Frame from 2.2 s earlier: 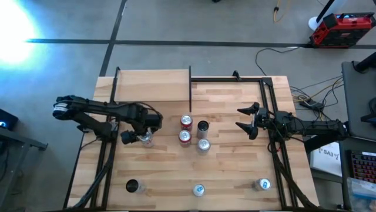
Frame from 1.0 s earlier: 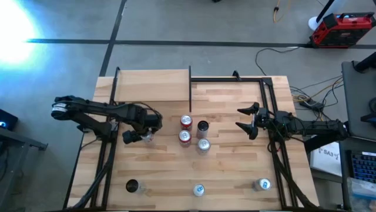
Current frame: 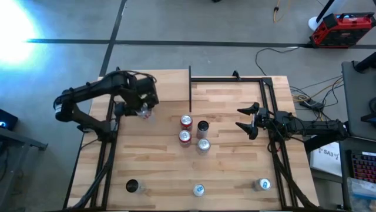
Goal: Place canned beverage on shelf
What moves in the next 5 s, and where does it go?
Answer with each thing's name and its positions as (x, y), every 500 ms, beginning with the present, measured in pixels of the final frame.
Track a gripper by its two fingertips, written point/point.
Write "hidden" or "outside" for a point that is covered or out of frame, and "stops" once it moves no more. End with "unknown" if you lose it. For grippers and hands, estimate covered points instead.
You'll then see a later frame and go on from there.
silver Diet Coke can: (145, 114) (142, 96) (133, 84) (128, 81) stops
robot's left gripper: (138, 114)/(150, 110) (136, 97)/(147, 94) (126, 85)/(137, 82) (120, 81)/(131, 78) (120, 81)/(131, 79) (119, 83)/(131, 81) (119, 83)/(131, 81) (118, 82)/(130, 79) (119, 81)/(131, 77) (119, 79)/(131, 75) (120, 82)/(134, 78)

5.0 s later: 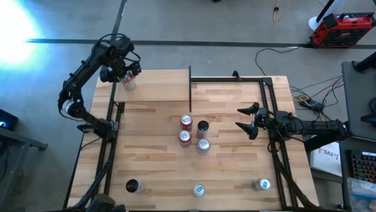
robot's left gripper: (120, 82)/(134, 78) (118, 80)/(133, 76) (119, 82)/(133, 77) (120, 81)/(134, 77) (121, 78)/(134, 75) (123, 76)/(135, 74) (120, 72)/(132, 69) (120, 72)/(131, 69) (121, 70)/(132, 68) (118, 71)/(131, 68) (116, 74)/(132, 71)

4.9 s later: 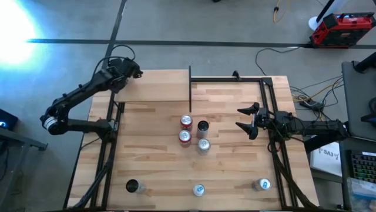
robot's left gripper: (116, 73)/(131, 70) (124, 84)/(139, 82) (140, 102)/(154, 102) (158, 110)/(174, 112) (173, 117)/(189, 120) (176, 119)/(192, 123) (177, 119)/(192, 122) (178, 119)/(193, 120) (180, 120)/(193, 121) (181, 119)/(191, 121) (181, 116)/(192, 118)

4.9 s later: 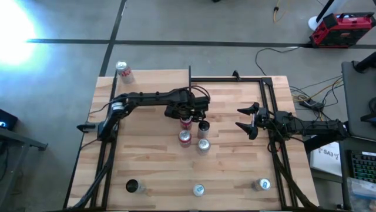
red soda can: (186, 121) (184, 115) (169, 103) (153, 93) (145, 87) (144, 85) (145, 83) stops
robot's left gripper: (181, 118)/(192, 119) (179, 110)/(190, 112) (170, 99)/(182, 101) (145, 88)/(156, 91) (137, 80)/(148, 84) (139, 79)/(149, 82) (141, 76)/(152, 79) (139, 76)/(153, 79) (136, 74)/(152, 75) (137, 80)/(154, 79) (139, 82)/(154, 80)

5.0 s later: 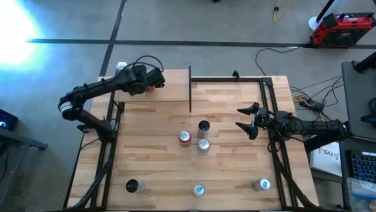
red soda can: (147, 82) hidden hidden hidden hidden hidden hidden hidden hidden (142, 72) (142, 72)
robot's left gripper: (139, 82)/(154, 80) (140, 82)/(156, 81) (143, 81)/(154, 80) (140, 78)/(151, 78) (139, 75)/(150, 73) stops

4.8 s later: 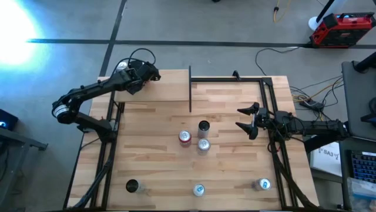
robot's left gripper: (137, 73)/(149, 71) (135, 73)/(150, 72) (132, 84)/(148, 83) (125, 110)/(141, 110) (127, 134)/(144, 131) (146, 139)/(163, 138) (165, 136)/(181, 140) (180, 138)/(195, 142) (194, 142)/(208, 148) (196, 142)/(210, 149) (198, 140)/(212, 147)

